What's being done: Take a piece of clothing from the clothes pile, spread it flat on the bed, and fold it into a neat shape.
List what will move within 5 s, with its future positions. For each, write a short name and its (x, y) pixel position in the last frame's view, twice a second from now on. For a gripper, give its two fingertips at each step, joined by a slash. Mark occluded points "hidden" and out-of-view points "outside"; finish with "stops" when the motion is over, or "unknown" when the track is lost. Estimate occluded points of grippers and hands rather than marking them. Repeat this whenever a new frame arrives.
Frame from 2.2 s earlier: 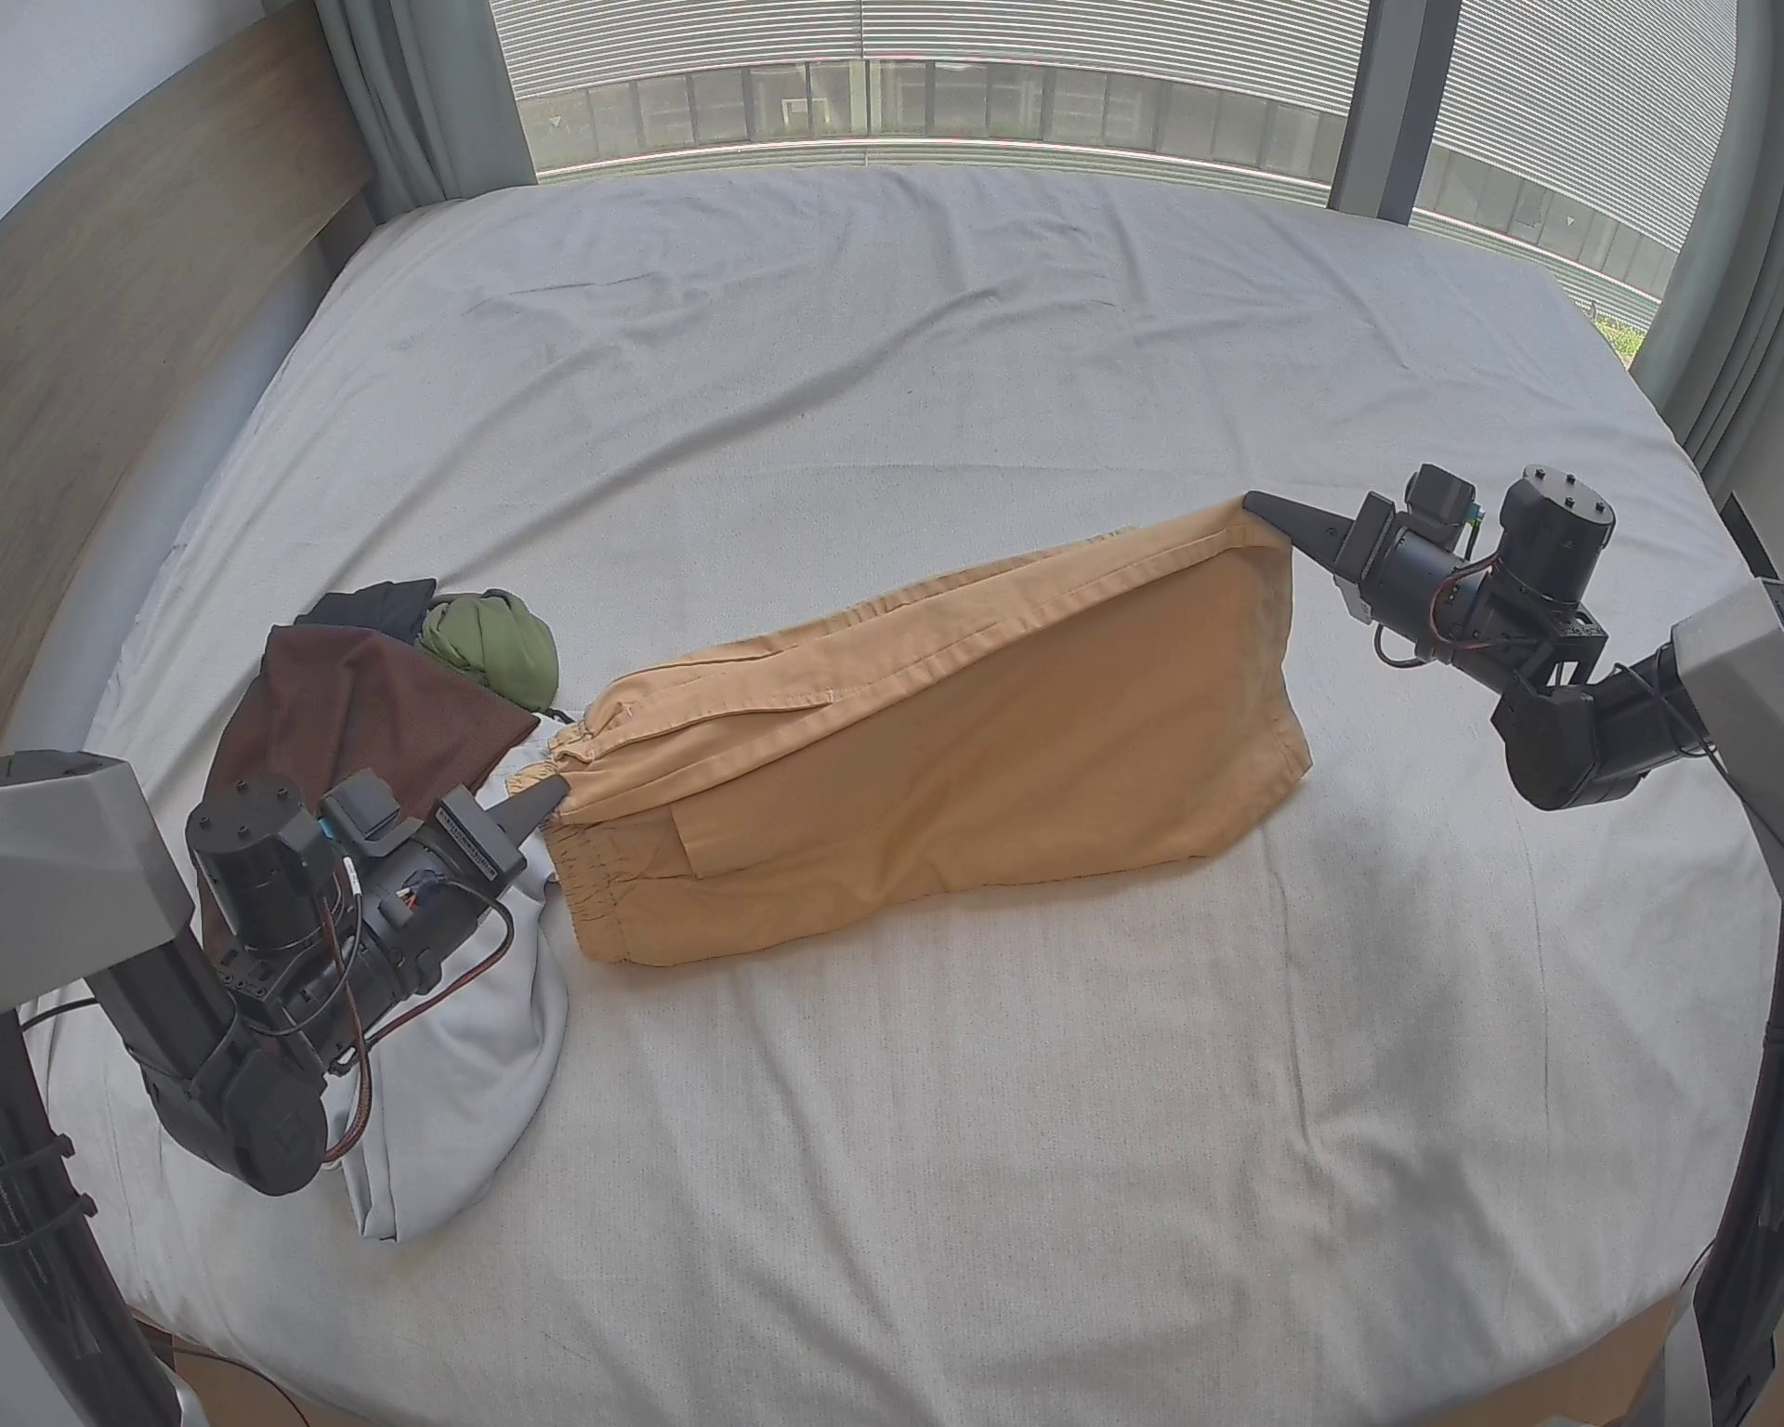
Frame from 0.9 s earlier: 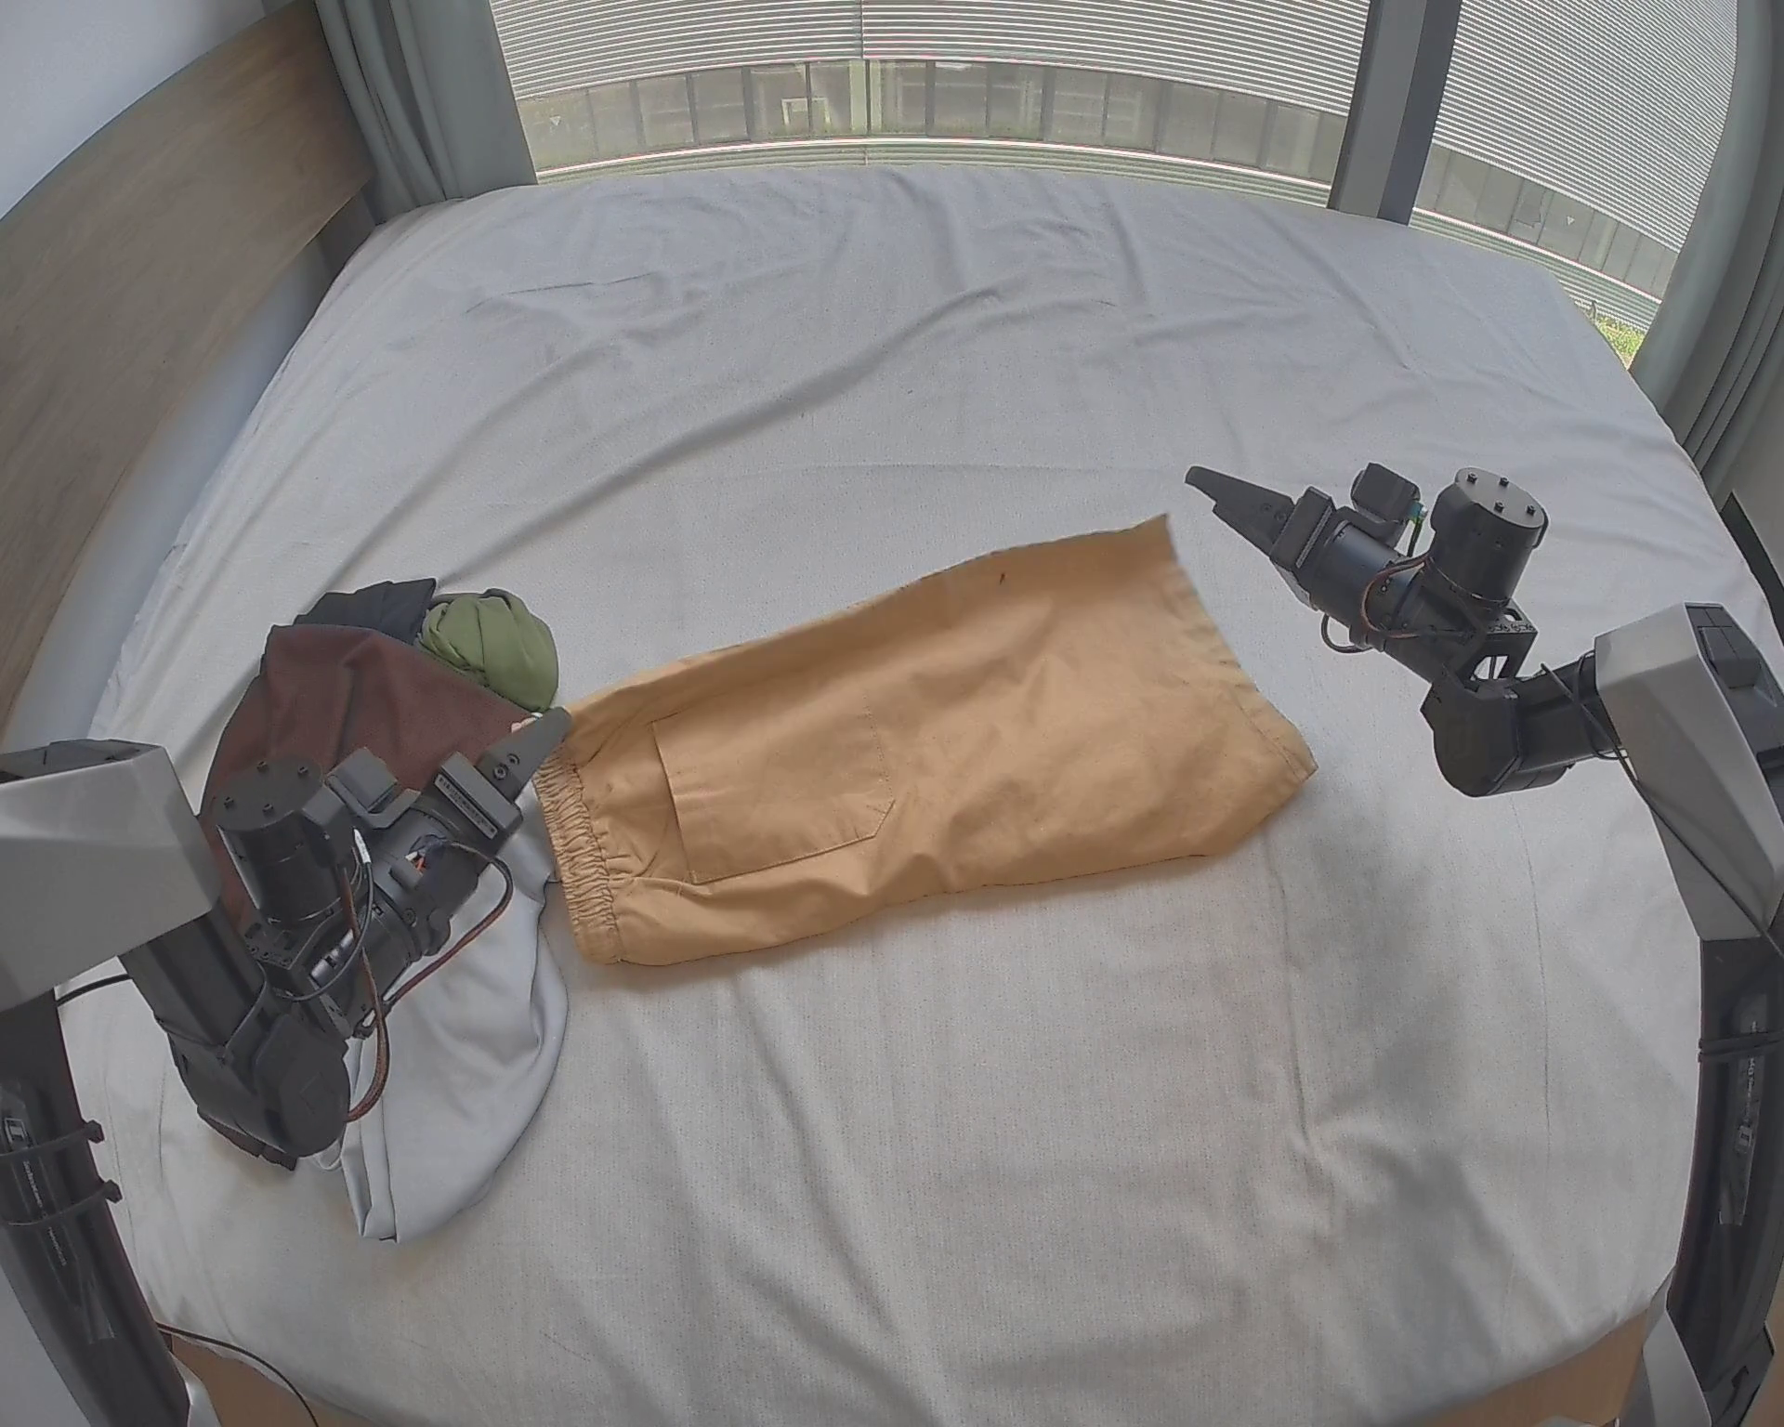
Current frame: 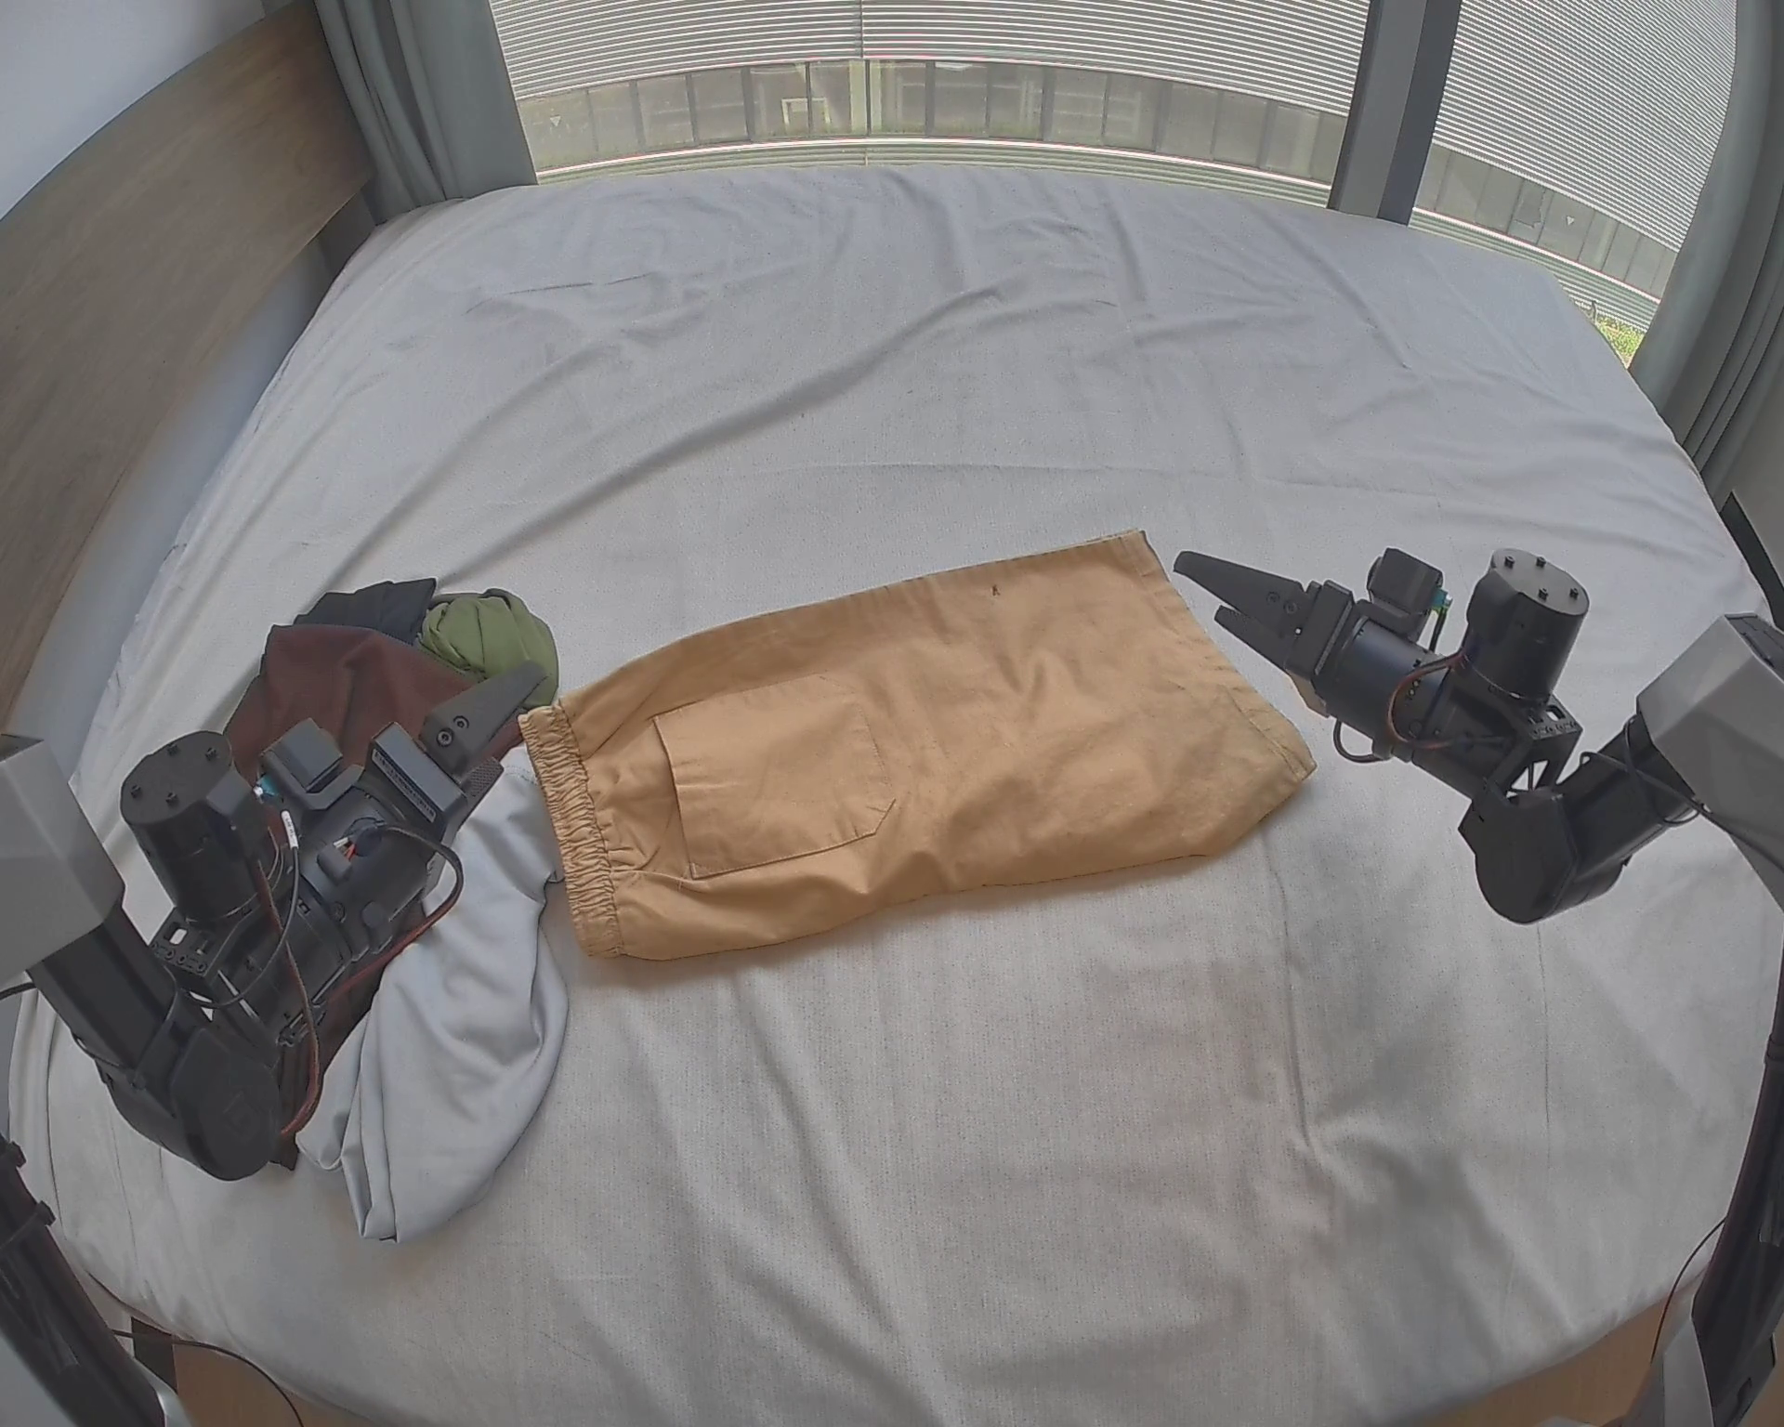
tan shorts: (920, 747) (920, 747) (920, 747) (920, 747) (920, 747) (920, 747) (920, 749) (923, 756) (951, 799) (990, 859) (1021, 905)
robot's left gripper: (495, 763)/(536, 673) (488, 786)/(566, 739) (492, 803)/(576, 765) stops
robot's right gripper: (1184, 553)/(1224, 605) (1197, 672)/(1238, 712) (1185, 783)/(1239, 812) (1170, 826)/(1226, 855) (1128, 809)/(1192, 838) (1069, 764)/(1130, 798) (1072, 770)/(1125, 799) (1093, 801)/(1097, 803) (1116, 836)/(1122, 838) (1191, 981)/(1198, 981) (1250, 1082)/(1256, 1080)

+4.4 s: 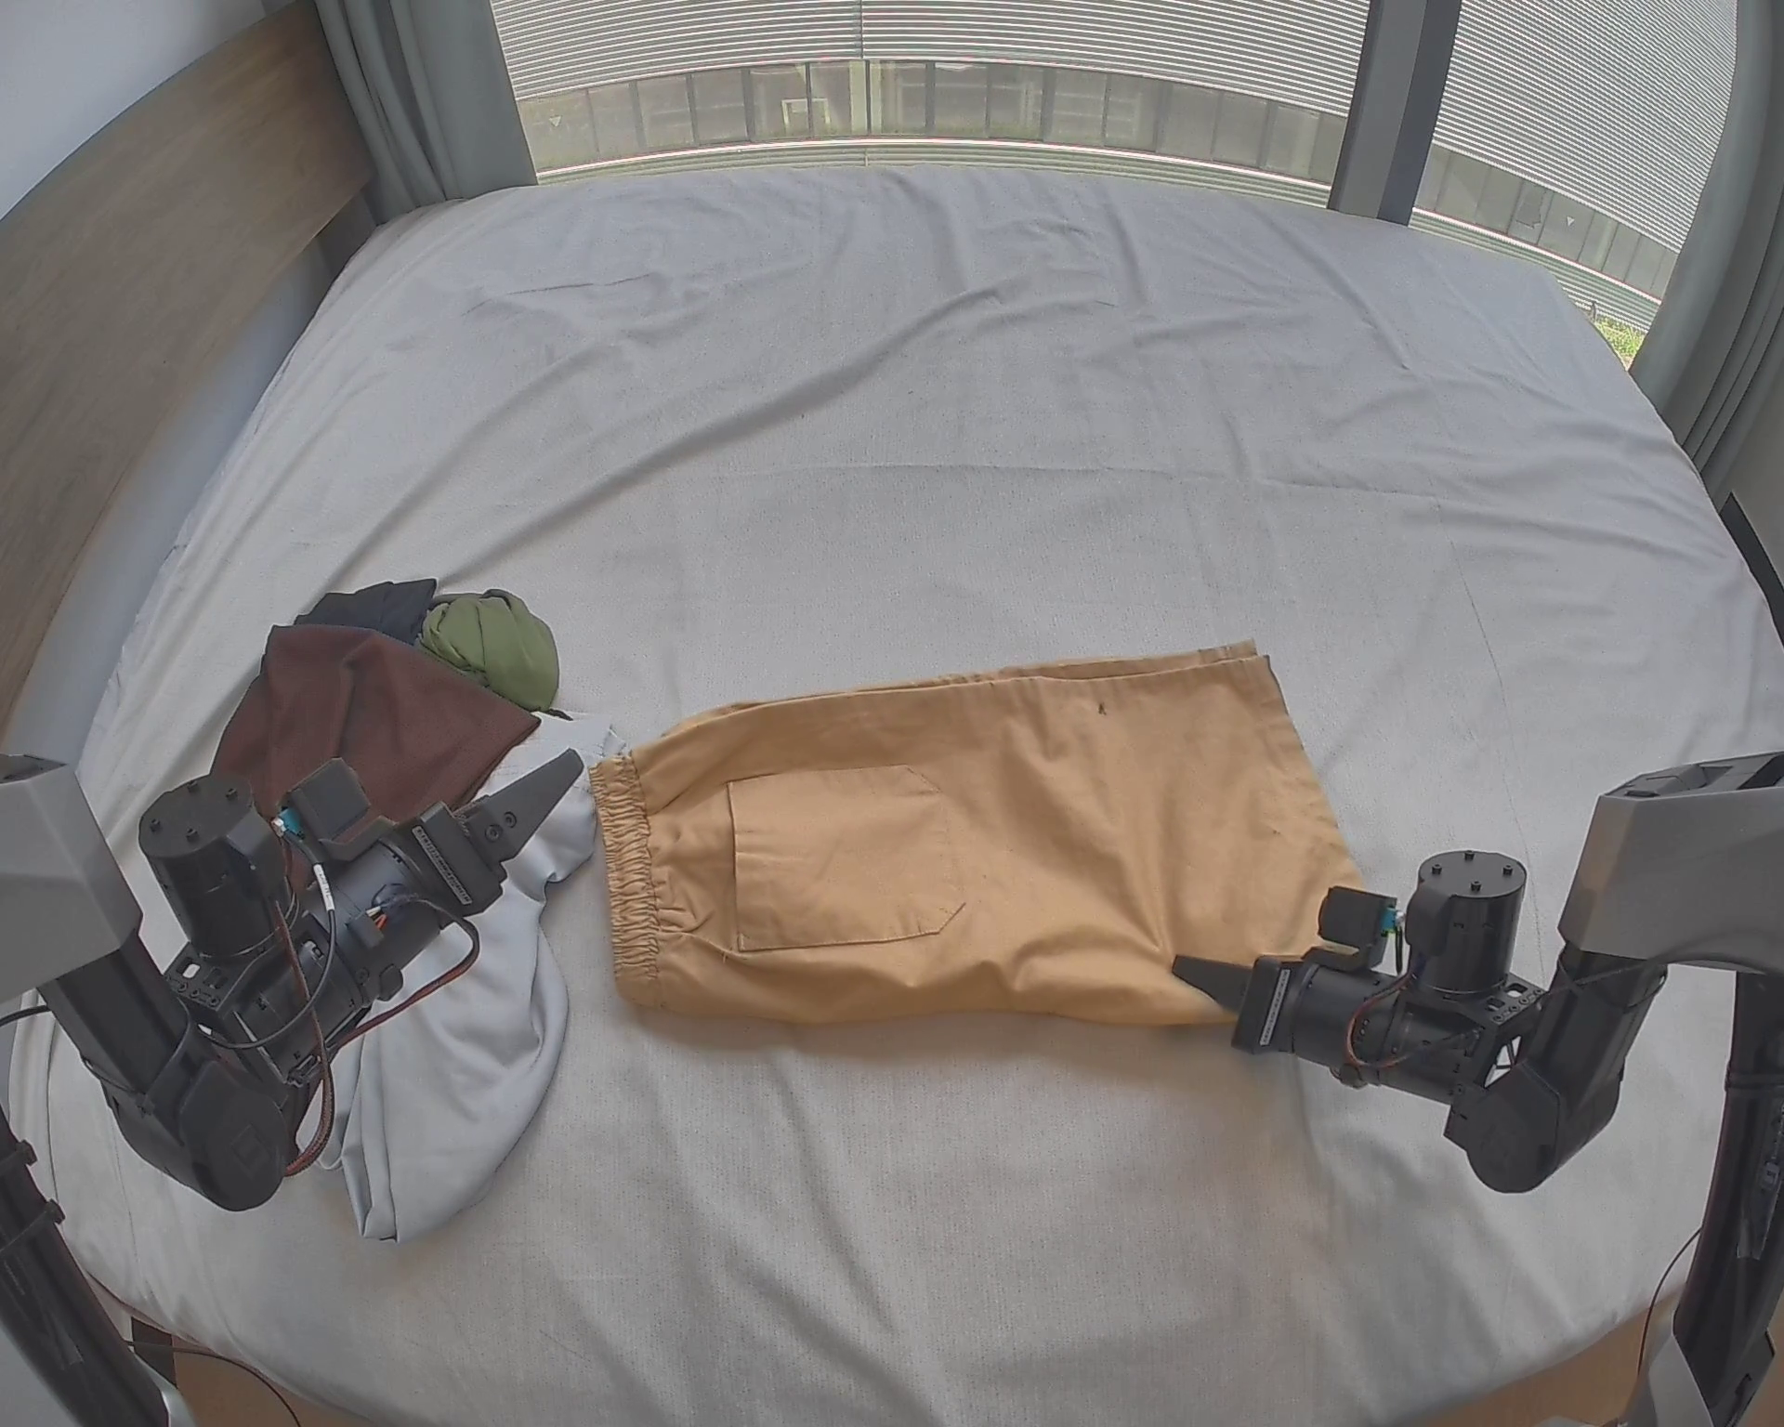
tan shorts: (984, 850) (1015, 896) (1046, 942) (1070, 978) stops
robot's left gripper: (489, 800)/(572, 761) (489, 798)/(572, 759) (489, 797)/(572, 758) (488, 796)/(571, 757) (494, 813)/(578, 775) (543, 891)/(630, 862) (585, 968)/(675, 944) (653, 1038)/(745, 1013) (695, 1081)/(789, 1055) (735, 1091)/(825, 1054) (734, 1022)/(815, 966)
robot's right gripper: (1180, 957)/(1186, 957) (1241, 1067)/(1247, 1066) (1263, 1117)/(1269, 1115) (1210, 1211)/(1299, 1178) (1123, 1272)/(1195, 1205) (1063, 1066)/(1125, 1004) (1163, 883)/(1223, 855) (1191, 856)/(1250, 835) (1188, 863)/(1246, 840) (1182, 870)/(1242, 846) (1180, 878)/(1240, 852)

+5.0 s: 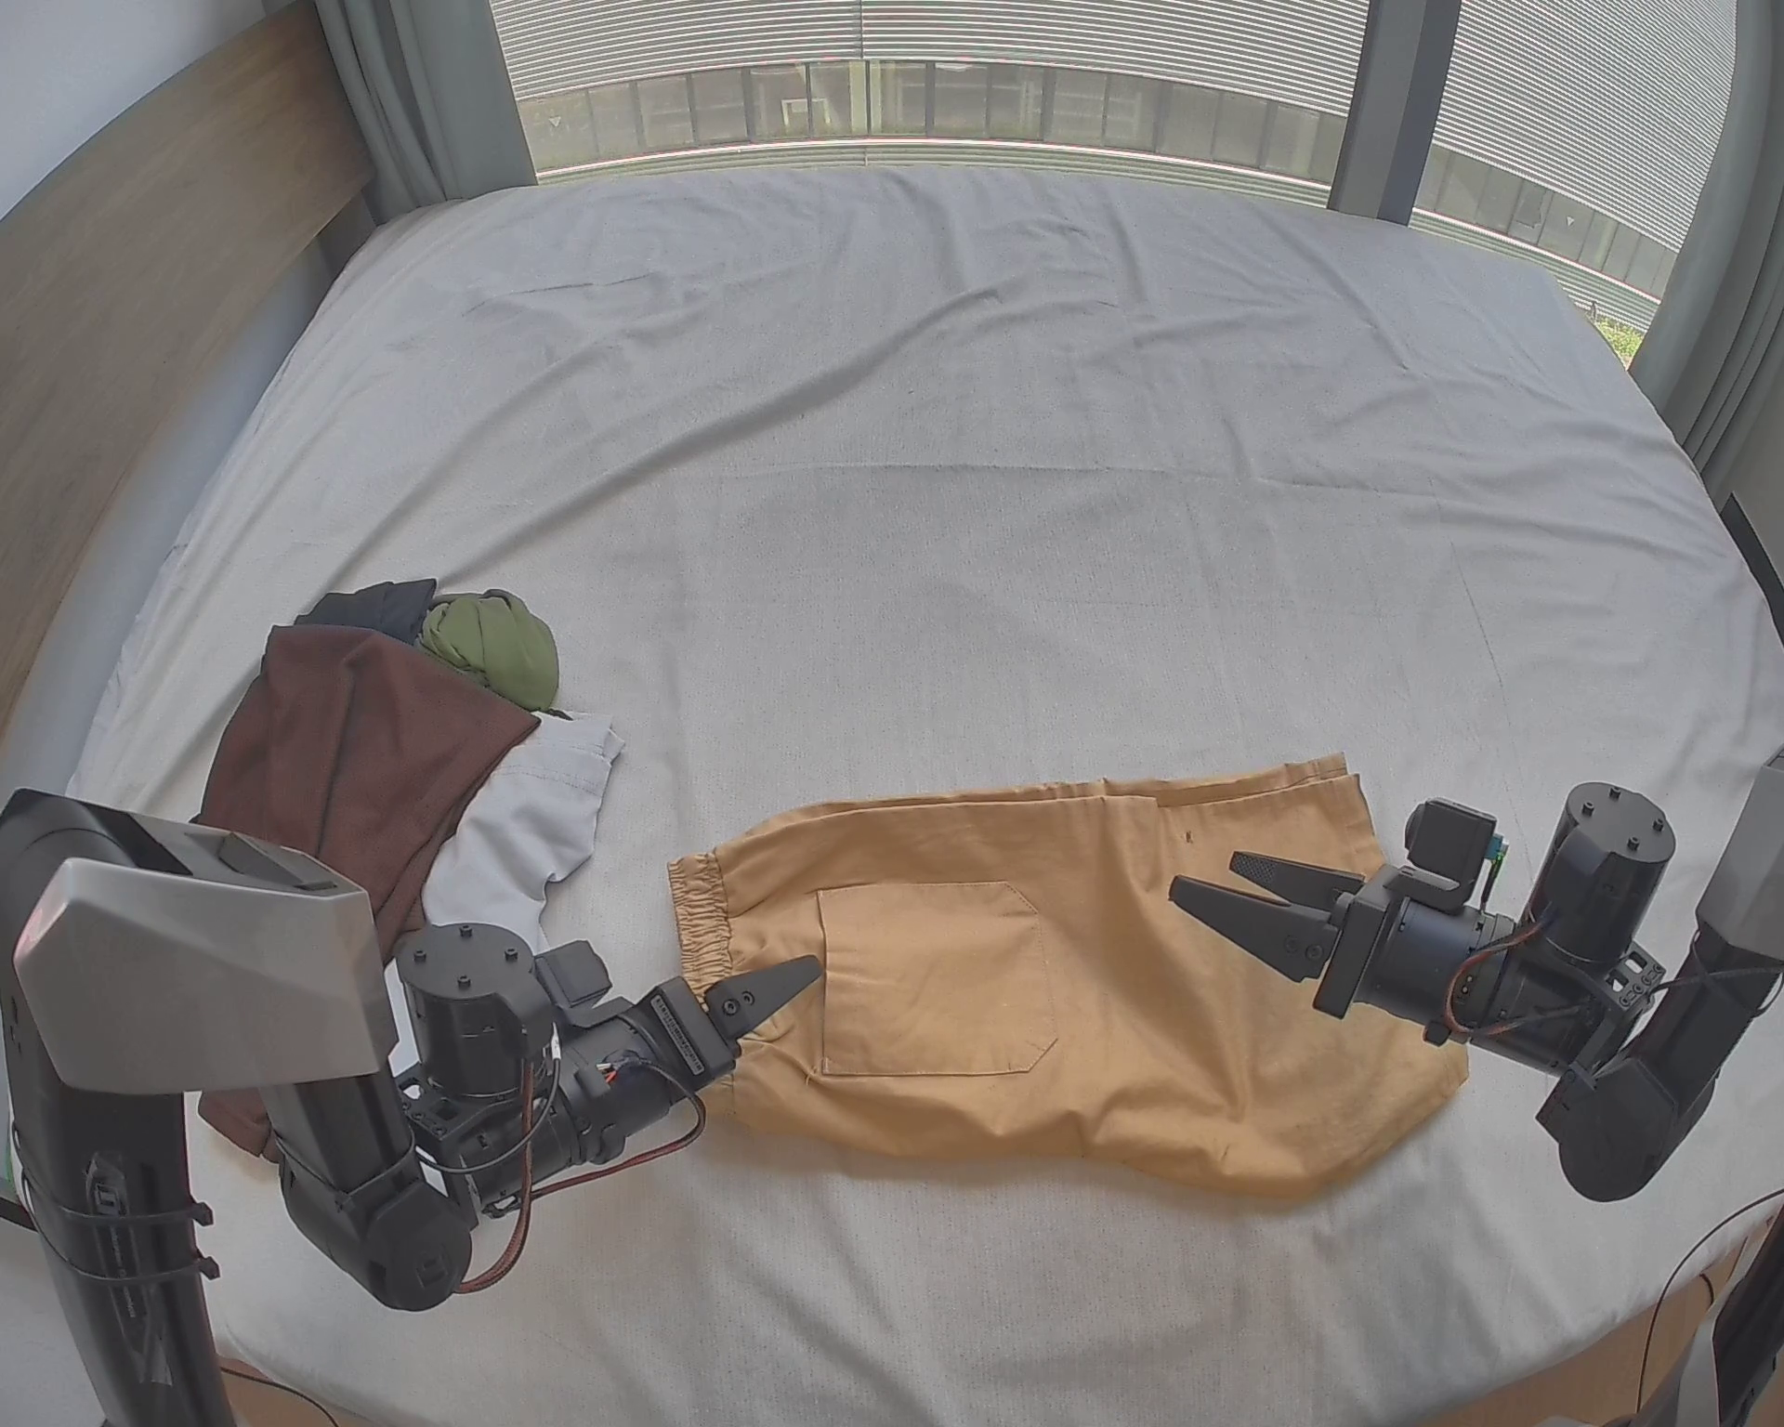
tan shorts: (1070, 975) (1065, 977) (1060, 978) (1006, 983) (948, 988) (914, 992) (941, 989) (982, 985) (1008, 981) (1031, 979) (1059, 981)
robot's left gripper: (734, 1022)/(815, 966) (734, 1013)/(815, 956) (740, 984)/(750, 977) (655, 982)/(664, 975) (585, 971)/(593, 963) (539, 966)/(547, 958) (647, 946)/(656, 940) (750, 918)/(761, 915) (820, 941)/(831, 939) (880, 906)/(893, 904) (962, 928)/(975, 925)
robot's right gripper: (1180, 878)/(1240, 852) (1171, 886)/(1231, 858) (1167, 895)/(1227, 867) (1162, 904)/(1224, 876) (1149, 919)/(1211, 888) (1130, 942)/(1194, 905) (1130, 943)/(1195, 906) (1136, 937)/(1200, 901) (1159, 901)/(1221, 868) (1197, 848)/(1256, 822) (1235, 803)/(1291, 784)

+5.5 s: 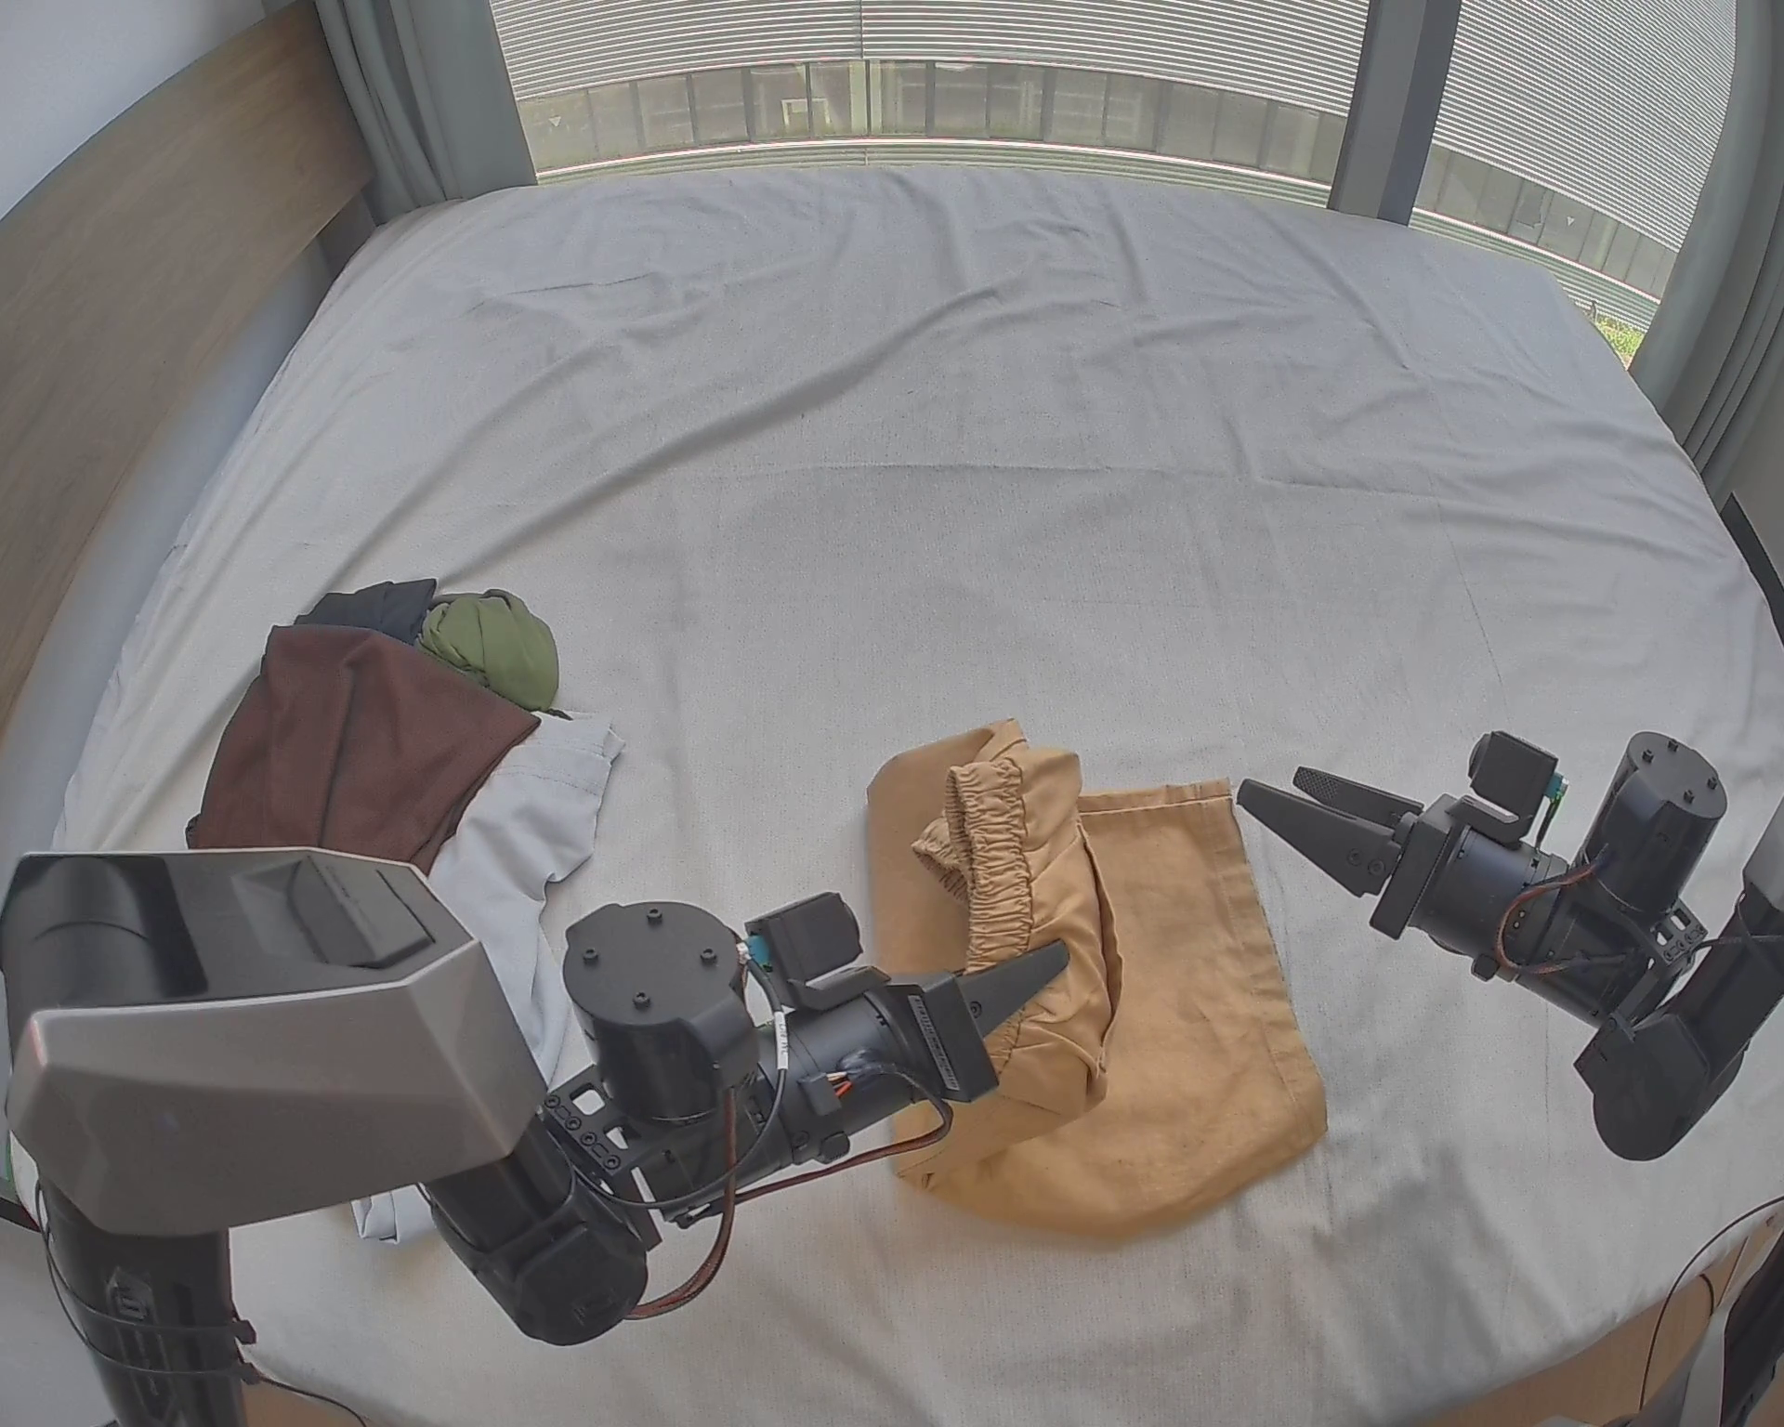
robot's left gripper: (1046, 952)/(1059, 951) (1084, 966)/(1097, 965) (1085, 974)/(1098, 973) (1032, 981)/(1151, 981) (980, 978)/(1100, 973) (782, 914)/(893, 905) (607, 890)/(700, 921) (575, 981)/(678, 1063) (562, 1024)/(661, 1111) stops
robot's right gripper: (1250, 782)/(1305, 768) (1259, 769)/(1314, 757) (1264, 756)/(1317, 746) (1265, 758)/(1318, 748) (1262, 766)/(1315, 756) (1246, 811)/(1301, 794) (1253, 939)/(1319, 895) (1273, 969)/(1342, 935) (1273, 1052)/(1343, 1023) (1262, 1082)/(1328, 1065) (1237, 1081)/(1298, 1081)

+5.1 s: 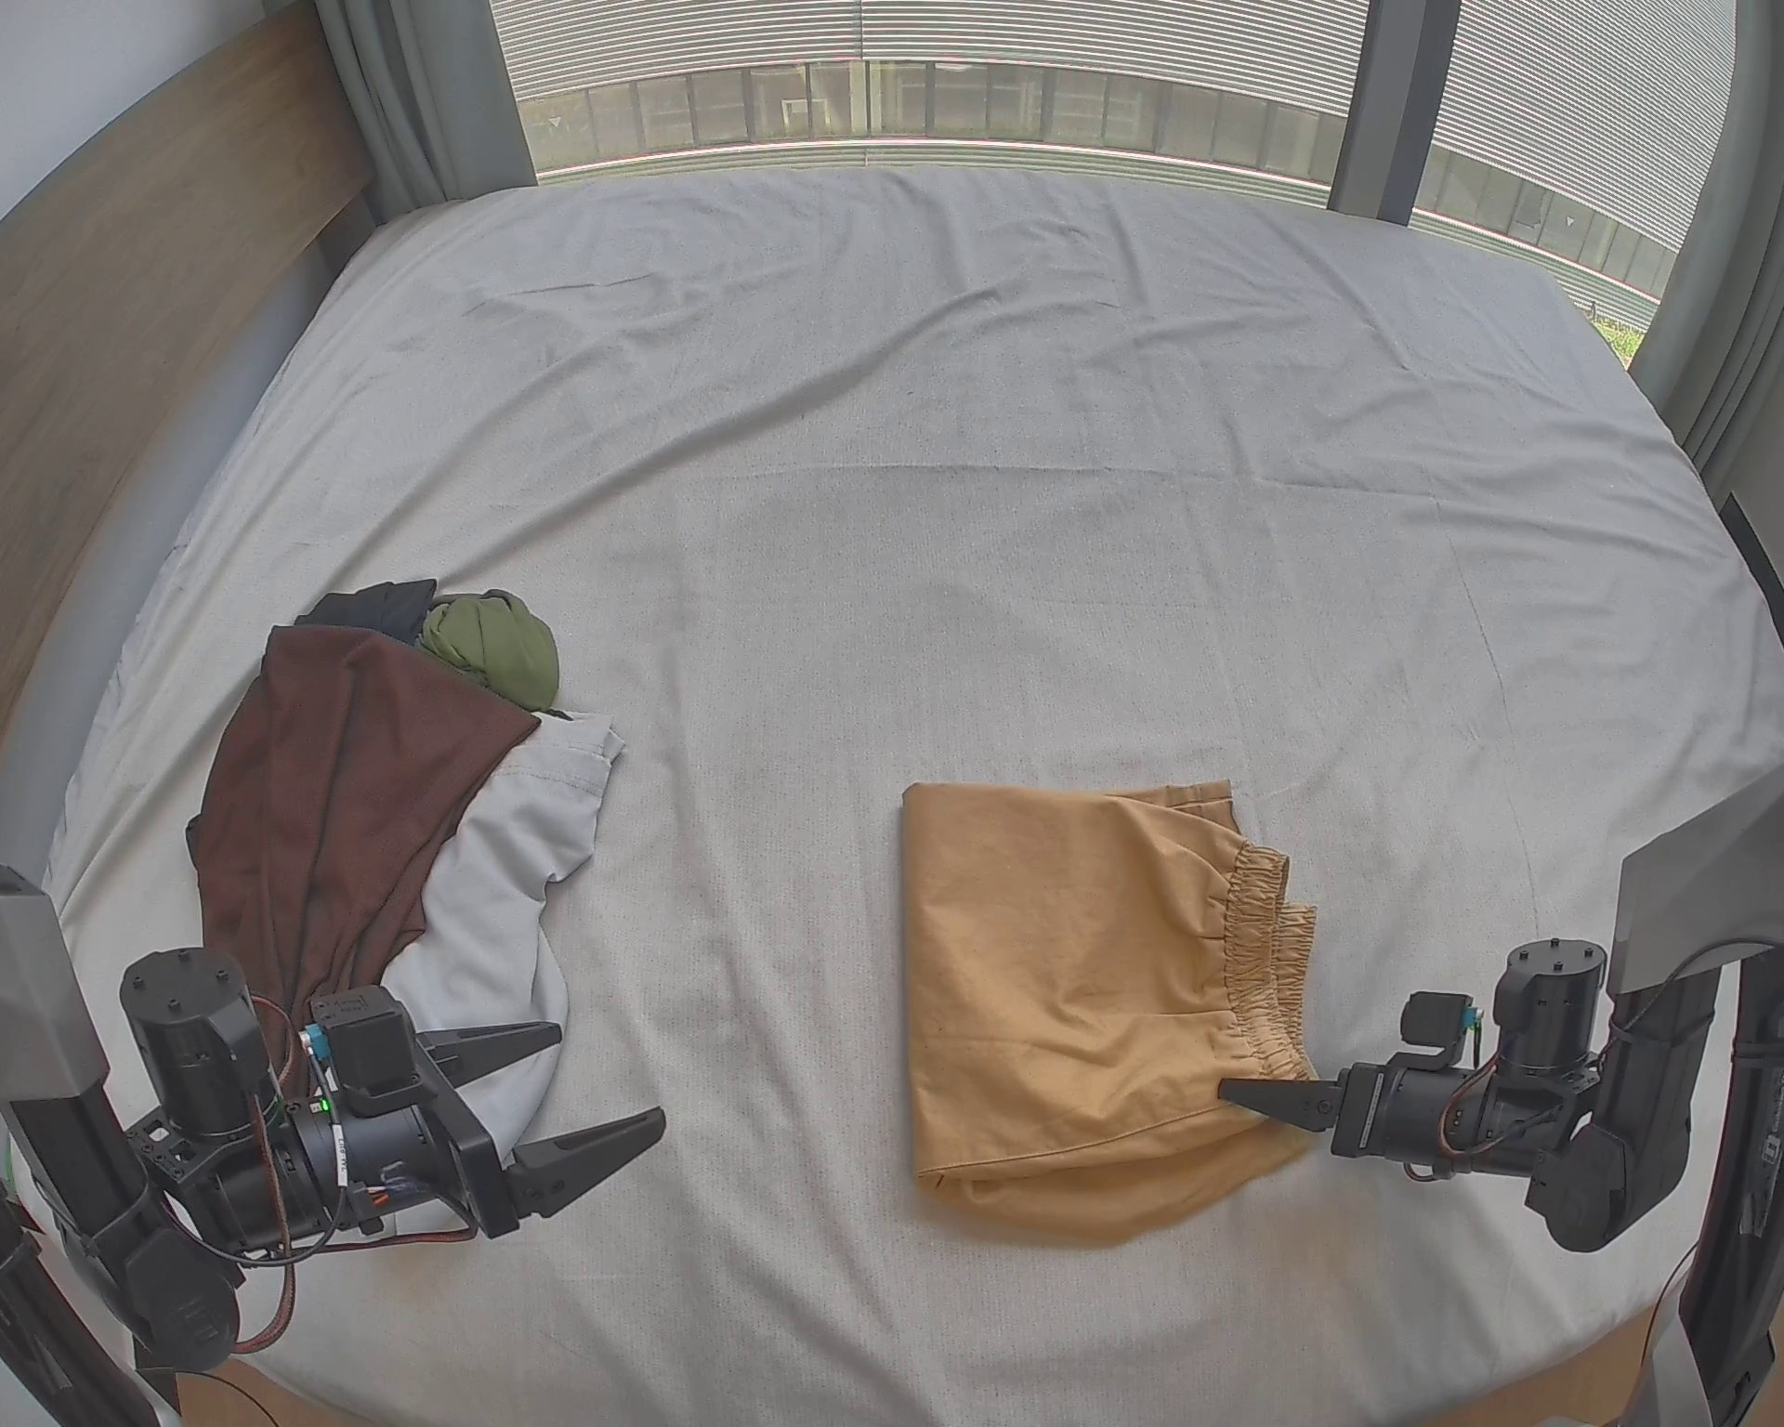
tan shorts: (1101, 1006) (1101, 1006) (1100, 1005) (1096, 1003) (1087, 995) (1064, 963) (1042, 932) (1008, 834) (976, 766) (957, 682) (944, 619)
robot's right gripper: (1227, 1083)/(1288, 1084) (1191, 1066)/(1250, 1074) (1181, 1069)/(1234, 1075) (1191, 1077)/(1202, 1078) (1176, 1040)/(1187, 1039) (1141, 988)/(1150, 985) (1127, 881)/(1133, 878) (1115, 743)/(1119, 745) (1074, 661)/(1078, 666) (1042, 583)/(1048, 592) (1026, 508)/(1033, 518)

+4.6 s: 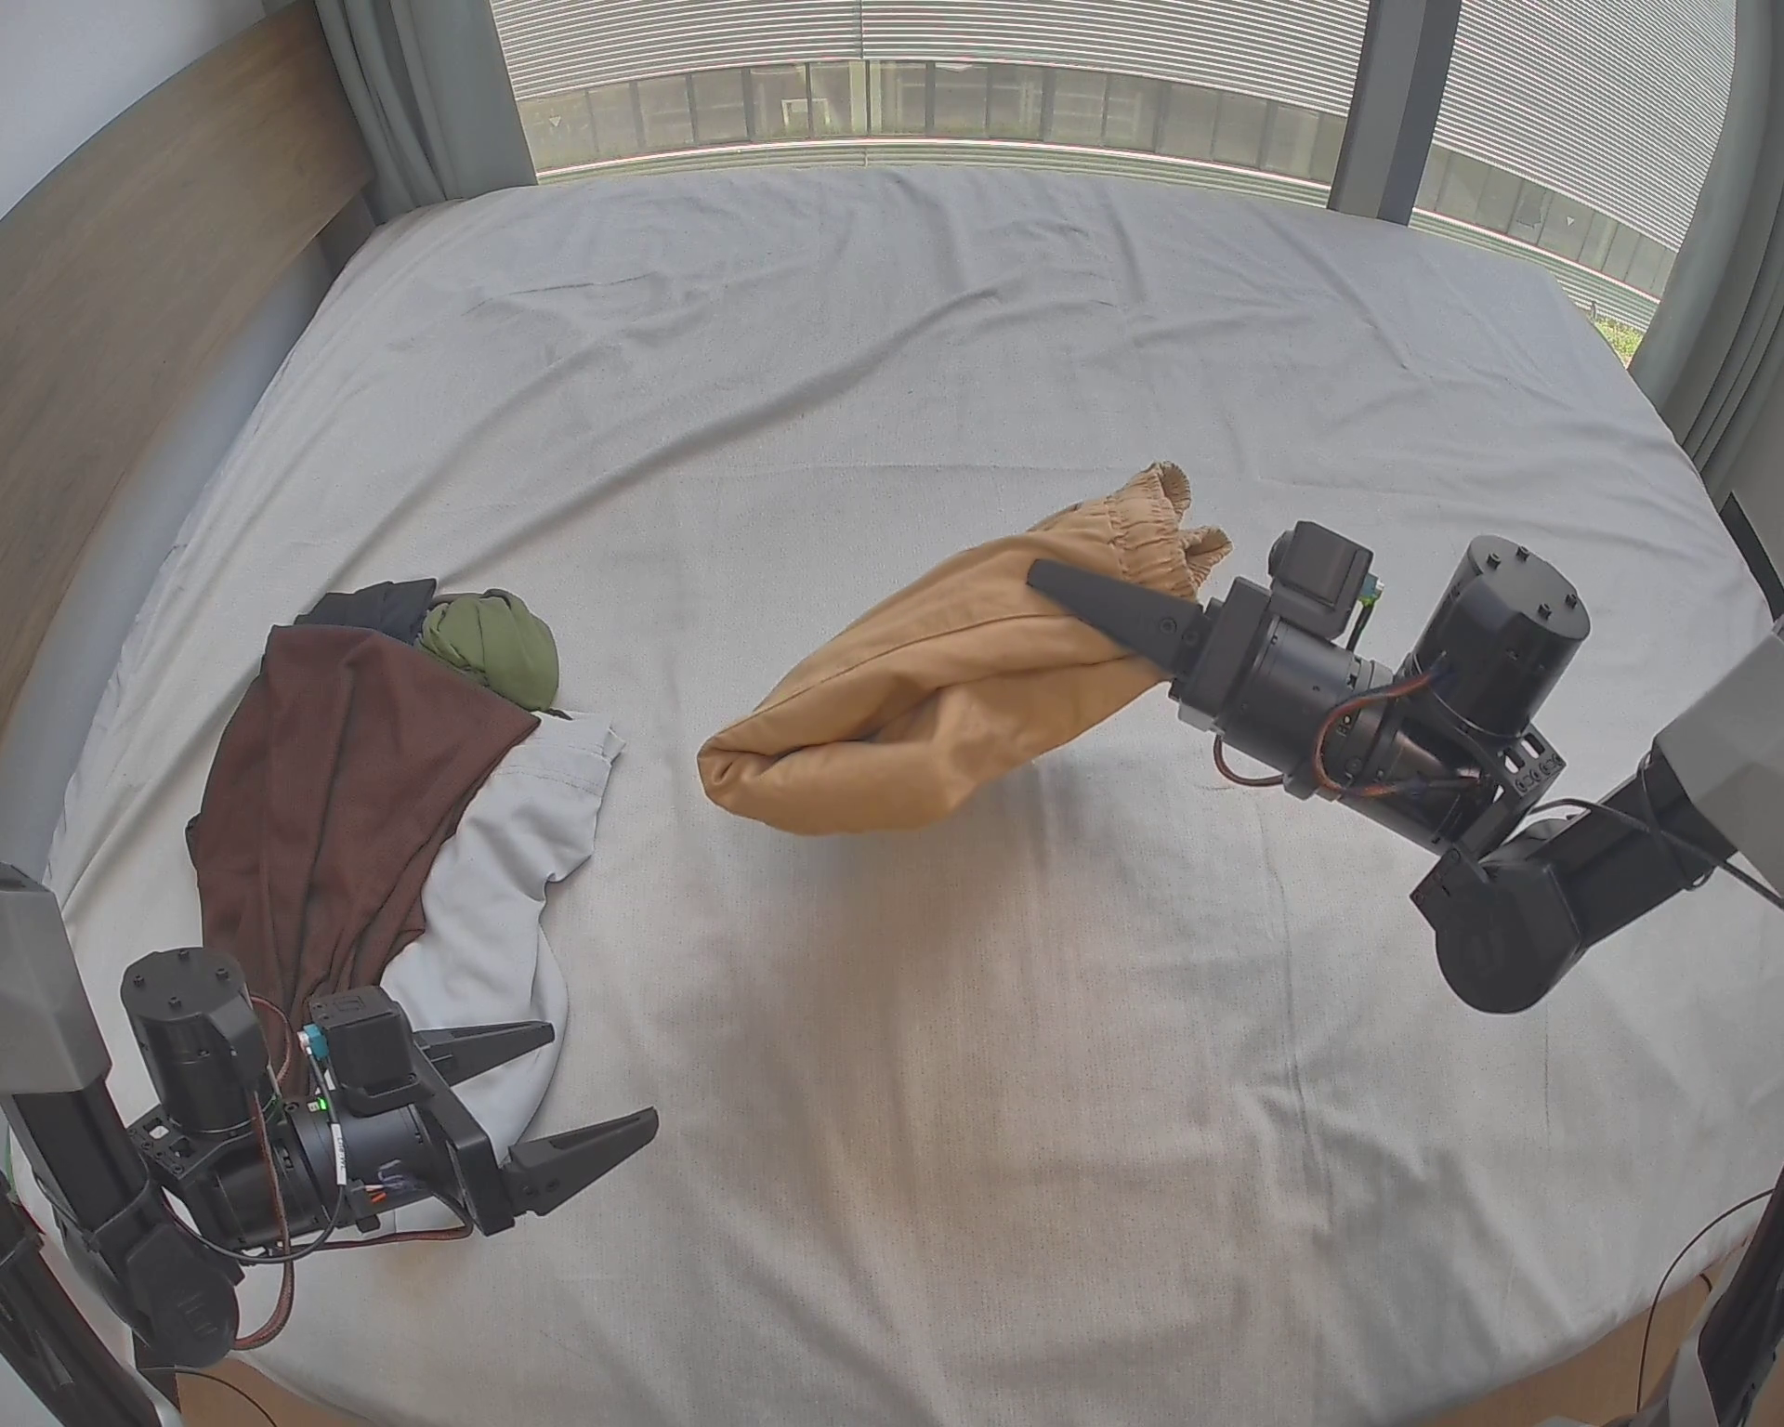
tan shorts: (953, 663) (942, 608) (939, 595) (937, 588) (942, 607) (968, 700) (973, 735) (974, 748) (981, 761) stops
robot's right gripper: (1040, 561)/(1046, 570) (1018, 513)/(1025, 524) (1003, 538)/(1010, 548) (1017, 468)/(1024, 477) (1008, 539)/(1016, 546) (1047, 681)/(1056, 685) (1056, 755)/(1065, 758) (1045, 780)/(1073, 786) (1045, 941)/(1106, 930) (932, 1021)/(992, 985) (1002, 712)/(1042, 724)

